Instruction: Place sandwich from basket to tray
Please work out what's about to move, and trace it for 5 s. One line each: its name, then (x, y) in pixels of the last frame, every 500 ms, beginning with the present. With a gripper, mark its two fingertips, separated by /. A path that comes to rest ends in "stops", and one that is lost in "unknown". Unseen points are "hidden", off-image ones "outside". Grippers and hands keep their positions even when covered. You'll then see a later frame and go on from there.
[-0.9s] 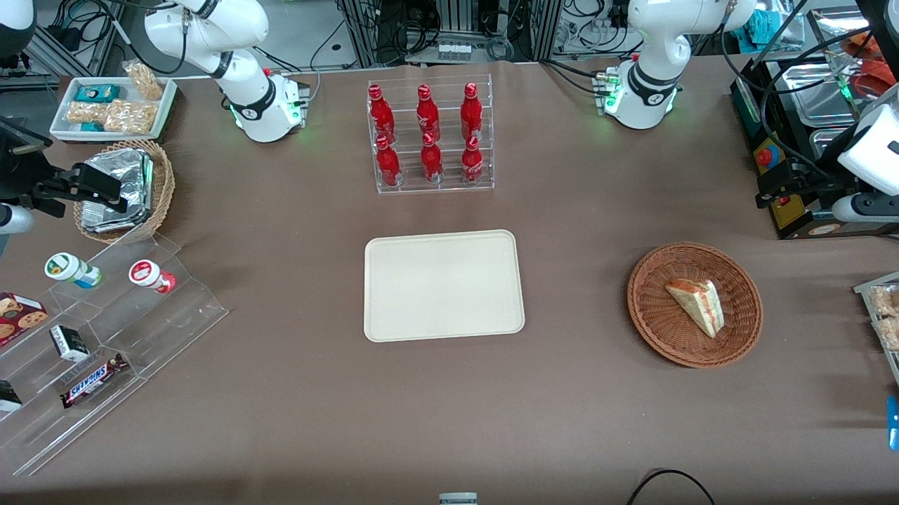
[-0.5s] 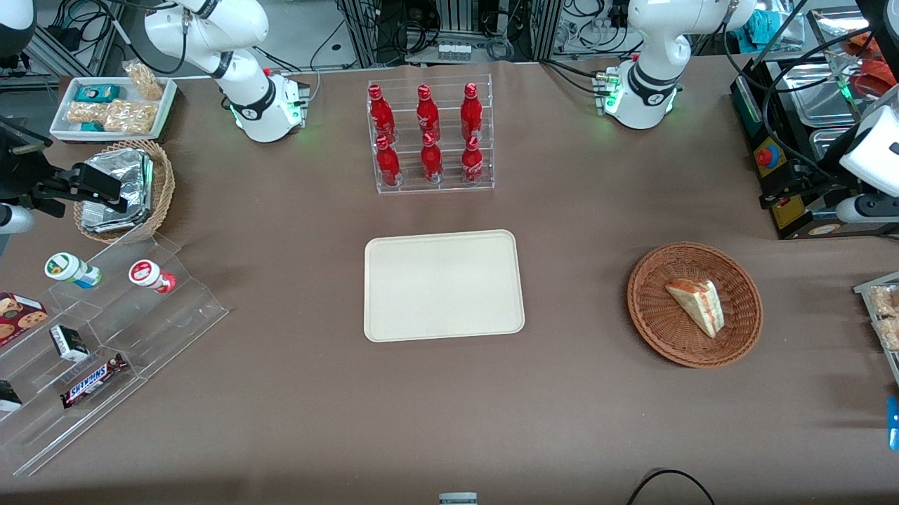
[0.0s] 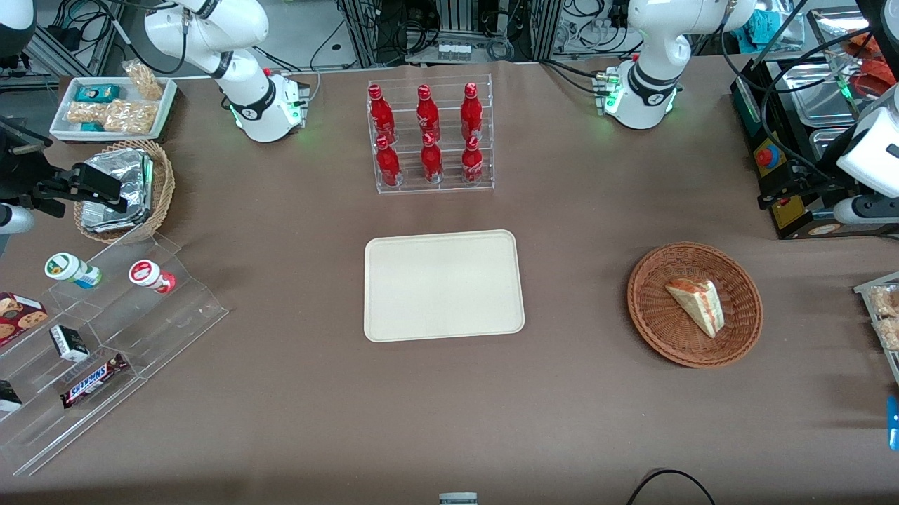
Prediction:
triangular sandwich: (698, 304) (698, 304) (698, 304) (698, 304) (698, 304) (691, 299) (604, 299) (501, 297) (451, 284) (443, 283) (440, 283)
gripper: (762, 205)/(821, 203) (739, 222)/(793, 220) (693, 275)/(737, 272) (684, 293)/(716, 273) (690, 305)/(714, 281) (693, 296)/(700, 290) (616, 281)/(623, 280) (499, 280)/(505, 279) (445, 267)/(451, 266) (436, 269)/(444, 267) (422, 262)/(457, 256)

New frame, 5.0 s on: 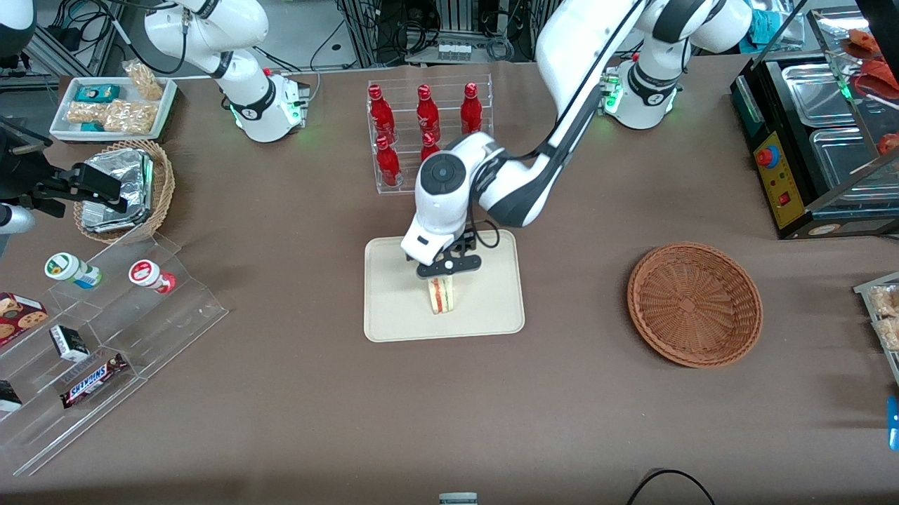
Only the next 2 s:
gripper: (423, 262)/(459, 255) (494, 258)/(537, 248) (574, 264)/(620, 257) (648, 223)/(697, 224) (699, 207)/(752, 211)

